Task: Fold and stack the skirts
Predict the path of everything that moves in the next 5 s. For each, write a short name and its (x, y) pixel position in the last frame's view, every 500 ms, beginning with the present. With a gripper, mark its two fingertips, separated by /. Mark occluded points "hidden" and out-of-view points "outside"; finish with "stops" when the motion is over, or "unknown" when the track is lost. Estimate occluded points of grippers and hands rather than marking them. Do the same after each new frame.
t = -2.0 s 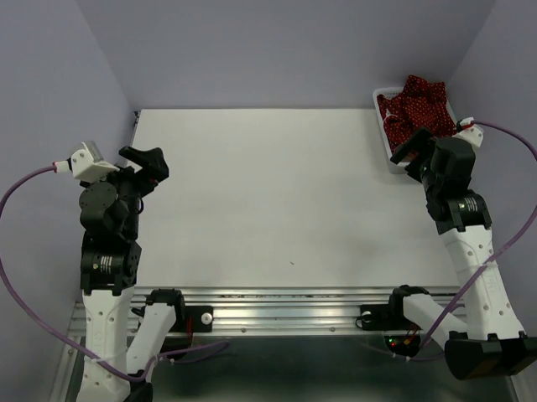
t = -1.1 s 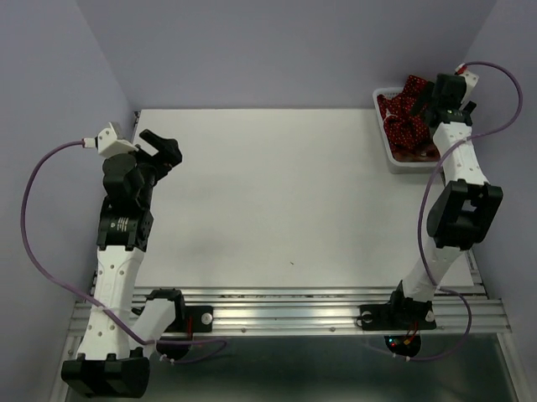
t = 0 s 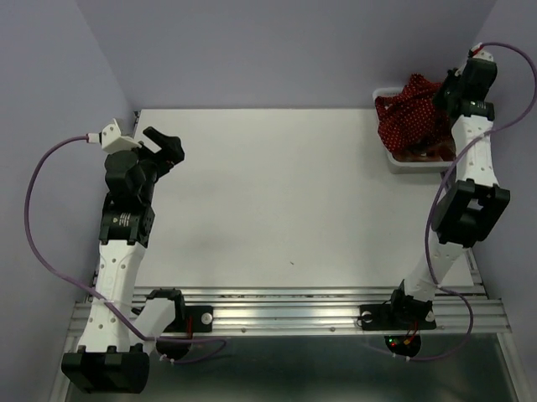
red polka-dot skirt: (413, 113) (423, 95) (370, 119) (278, 207) (260, 225) (260, 225) (266, 210) stops
robot's left gripper: (152, 153)/(177, 138) (153, 153)/(177, 138) (158, 161)/(182, 145) (150, 177)/(172, 158) (175, 210)/(195, 193) (189, 220)/(208, 203) (203, 224)/(223, 210) (253, 244)/(277, 244) (256, 255)/(285, 258) (260, 259)/(267, 260) (268, 251)/(268, 251)
robot's right gripper: (438, 95)/(438, 95) (467, 20)/(467, 20) (320, 49)/(320, 49) (314, 155)/(335, 149) (303, 187)/(327, 182) (277, 249)/(299, 242) (283, 207)/(305, 206) (312, 192)/(337, 194) (326, 210)/(353, 213) (326, 211)/(352, 213) (319, 225)/(344, 223)

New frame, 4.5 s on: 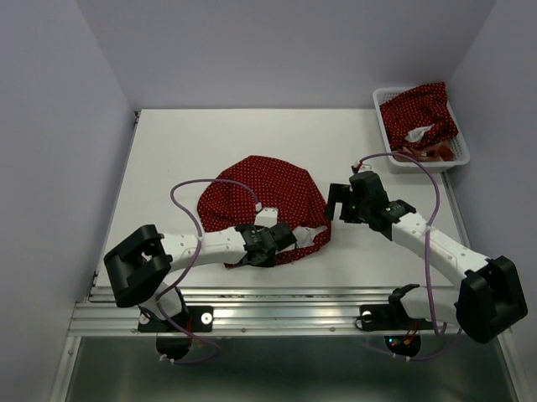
red polka-dot skirt: (266, 209) (266, 209) (265, 209) (273, 181) (282, 167) (276, 132) (276, 109) (287, 156) (288, 159) stops
robot's left gripper: (260, 259)/(267, 260) (268, 251)/(268, 251) (271, 246)/(271, 246) (247, 169)/(247, 169) (205, 114)/(205, 114) (226, 87)/(226, 87) (218, 79)/(218, 79) (220, 214)/(244, 209) (231, 221)/(257, 217) (242, 212)/(266, 210) (246, 213)/(264, 212)
robot's right gripper: (326, 211)/(352, 213) (319, 225)/(344, 223) (329, 224)/(332, 225) (350, 155)/(350, 155) (369, 89)/(369, 89) (332, 97)/(332, 97) (351, 78)/(351, 78) (329, 220)/(354, 222) (335, 200)/(362, 199) (323, 187)/(349, 189) (322, 183)/(346, 185)

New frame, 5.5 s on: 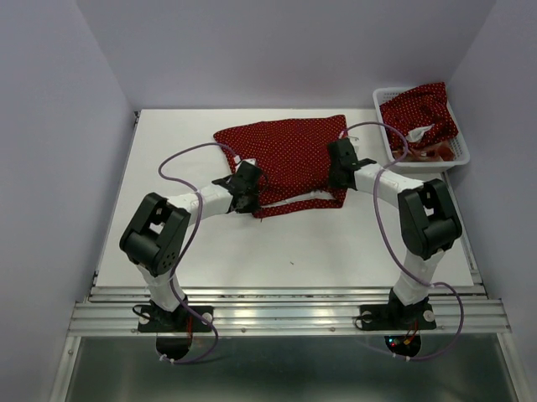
red polka-dot skirt: (289, 162) (292, 165) (290, 150) (285, 96) (279, 163) (264, 187) (264, 187) (264, 187) (281, 196) (287, 210) (287, 210)
robot's left gripper: (254, 209)/(254, 209) (241, 176)/(241, 176) (229, 159)/(229, 159) (218, 27)/(218, 27) (214, 170)/(214, 170) (180, 202)/(200, 186) (197, 213)/(219, 198) (213, 211)/(233, 198) (218, 213)/(238, 201) (217, 214)/(238, 203) (221, 208)/(243, 199)
robot's right gripper: (337, 183)/(338, 183) (357, 173)/(357, 173) (352, 164)/(352, 164) (365, 58)/(365, 58) (344, 176)/(349, 175) (336, 197)/(359, 195) (299, 236)/(321, 233) (304, 234)/(307, 234) (324, 242)/(324, 242) (320, 250)/(348, 254) (318, 229)/(345, 233)

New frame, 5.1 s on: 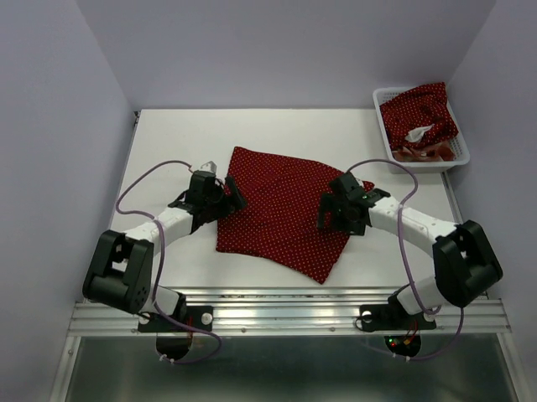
red polka-dot skirt: (287, 210) (284, 203) (270, 197) (267, 196) (267, 196) (268, 196) (263, 201) (254, 210) (260, 202) (265, 196) (270, 193)
robot's left gripper: (225, 212)/(247, 203) (244, 229)/(265, 221) (256, 248)/(278, 241) (203, 220)/(224, 203) (179, 231)/(197, 213) (195, 210)/(195, 209) (184, 215)/(184, 215) (176, 199)/(176, 199) (205, 156)/(205, 156) (240, 136)/(240, 136) (260, 139)/(260, 139)
robot's right gripper: (320, 227)/(346, 232) (311, 203)/(336, 203) (285, 176)/(304, 166) (281, 208)/(303, 192) (260, 274)/(278, 250) (264, 268)/(271, 259) (268, 279)/(268, 279) (265, 270)/(265, 270) (289, 232)/(289, 232) (306, 219)/(306, 219) (315, 221)/(315, 221)

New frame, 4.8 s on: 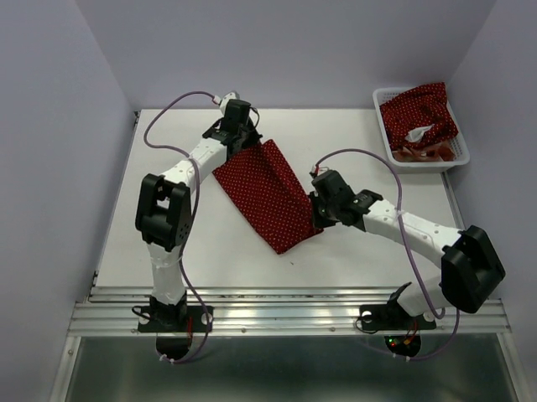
red polka-dot skirt: (268, 194) (272, 191) (270, 189) (268, 189) (269, 192) (270, 195) (275, 210) (279, 217) (279, 217) (278, 217) (286, 218)
robot's left gripper: (256, 137)/(256, 137) (265, 142)/(268, 140) (249, 133)/(272, 123) (213, 147)/(237, 137) (210, 168)/(227, 162) (215, 184)/(215, 184) (216, 240)/(225, 230) (205, 228)/(225, 209) (209, 218)/(232, 202) (218, 212)/(241, 200) (257, 218)/(280, 213)
robot's right gripper: (313, 221)/(313, 221) (318, 219)/(321, 219) (314, 202)/(341, 201) (293, 249)/(314, 244) (293, 244)/(316, 241) (301, 237)/(326, 237) (319, 217)/(346, 221) (330, 221)/(355, 229) (328, 229)/(348, 237) (331, 232)/(334, 234) (342, 221)/(345, 222)

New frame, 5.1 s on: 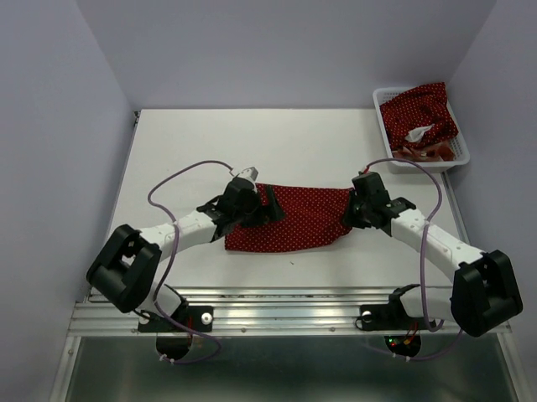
robot's left gripper: (262, 219)/(285, 214) (292, 220)/(314, 218) (305, 231)/(327, 230) (268, 206)/(293, 203) (231, 230)/(252, 222) (250, 230)/(251, 229) (253, 229)/(253, 229) (255, 228)/(255, 228) stops
robot's right gripper: (343, 220)/(346, 221) (349, 220)/(353, 220) (353, 218)/(356, 218) (354, 216)/(357, 216) (353, 214)/(356, 214) (346, 208)/(349, 208) (317, 205)/(319, 204) (292, 204)/(293, 203) (281, 207)/(282, 206) (273, 209)/(275, 208) (268, 216)/(271, 215)

